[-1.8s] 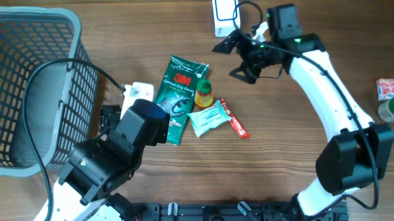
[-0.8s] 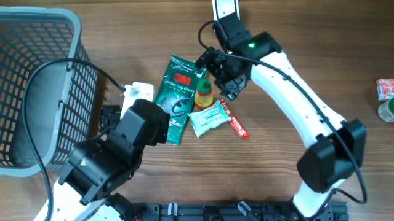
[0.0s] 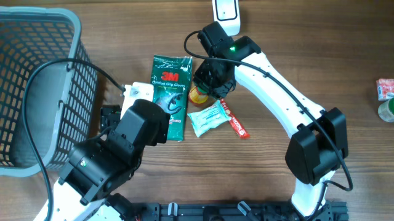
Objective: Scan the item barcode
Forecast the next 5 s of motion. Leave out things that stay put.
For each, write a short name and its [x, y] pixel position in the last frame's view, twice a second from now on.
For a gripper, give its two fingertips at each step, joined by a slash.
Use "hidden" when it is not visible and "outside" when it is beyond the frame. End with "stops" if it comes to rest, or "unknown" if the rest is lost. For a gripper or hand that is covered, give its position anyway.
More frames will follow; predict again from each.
red sauce bottle with green cap: [201, 92] [227, 80] [246, 82] [252, 78] [245, 79] [244, 81] stops
robot's right gripper: [198, 85]/[208, 93] [225, 75]/[237, 77] [249, 80]/[262, 77] [246, 70]/[258, 65] [240, 79]/[249, 71] [243, 76]/[251, 67] [239, 85]/[256, 65] [232, 63]/[255, 47] [272, 33]/[299, 51] [299, 34]/[313, 65] [277, 61]/[288, 88]

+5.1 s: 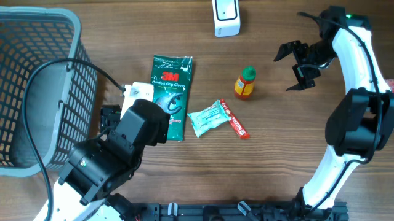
red sauce bottle with green cap: [245, 83] [245, 83] [245, 83] [244, 83] [243, 82] [246, 82] [251, 84] [241, 86] [207, 85] [191, 102] [191, 103]
robot's right gripper: [275, 62]/[287, 89] [261, 73]/[271, 96] [261, 64]/[270, 89] [251, 64]/[261, 90] [231, 72]/[243, 96] [233, 79]/[241, 94] [240, 82]/[250, 96] [236, 80]/[247, 96] [218, 57]/[225, 75] [232, 59]/[247, 78] [205, 74]/[225, 87]

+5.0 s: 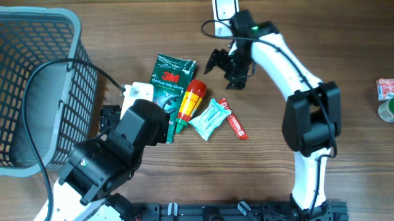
red sauce bottle with green cap: [191, 103] [193, 105] [193, 106] [192, 106] [205, 105] [227, 102] [249, 99] [246, 97] [246, 96] [247, 96] [249, 90]
light teal wipes packet: [210, 119] [210, 120] [210, 120] [210, 120] [211, 122] [213, 125] [215, 128] stops
robot's right gripper: [205, 74]/[225, 87] [197, 78]/[219, 88] [193, 83]/[215, 92] [193, 86]/[212, 94] [192, 95]/[206, 100] [217, 87]/[230, 96] [255, 92]/[266, 105] [251, 91]/[261, 104] [251, 91]/[261, 104] [258, 90]/[265, 103] [255, 81]/[263, 95]

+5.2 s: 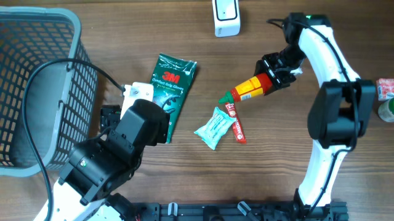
red sauce bottle with green cap: [249, 88] [258, 73] [244, 35] [236, 14] hidden [223, 1] [227, 14] [277, 32] [357, 48] [362, 60] [364, 68]
small red and white pack: [387, 89] [387, 89] [387, 89] [387, 89] [387, 89] [387, 89] [387, 89] [387, 89] [387, 89] [389, 94] [391, 96]
robot's right gripper: [256, 79]/[265, 93] [266, 56]/[276, 72] [250, 14]/[256, 27] outside/[254, 7] outside outside outside/[236, 12] outside/[316, 17] [374, 39]/[374, 56] [381, 58]/[380, 78] outside

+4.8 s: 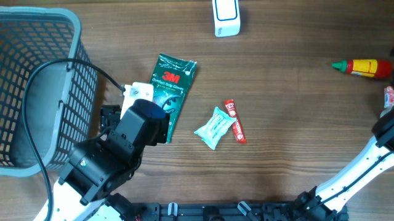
light teal wipes packet: [215, 128] [215, 128] [215, 128] [215, 128] [215, 128] [215, 128] [215, 128] [215, 128] [214, 126] [200, 96] [195, 96]
robot's right gripper: outside outside [300, 39]/[316, 63] [209, 79]/[232, 95] [205, 116]/[223, 127] [200, 117]/[215, 128] [202, 123]/[215, 133] [207, 121]/[215, 129] [209, 123]/[210, 124] [201, 94]/[201, 94] [191, 88]/[192, 88]

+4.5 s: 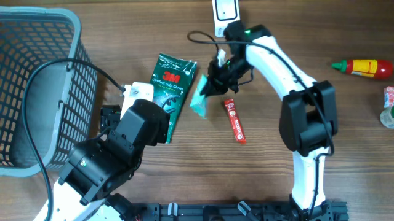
light teal wipes packet: [200, 96] [195, 96] [191, 96] [190, 97] [194, 98] [195, 99] [193, 104] [195, 105] [220, 84] [237, 76] [243, 94]
robot's right gripper: [201, 94]/[201, 94] [191, 88]/[192, 88] [191, 90]/[191, 90] [193, 100]/[193, 100] [199, 97]/[208, 94] [197, 87]/[211, 87] [193, 96]/[201, 94] [199, 94]/[200, 94] [227, 75]/[227, 75] [250, 60]/[250, 60] [249, 85]/[250, 85]

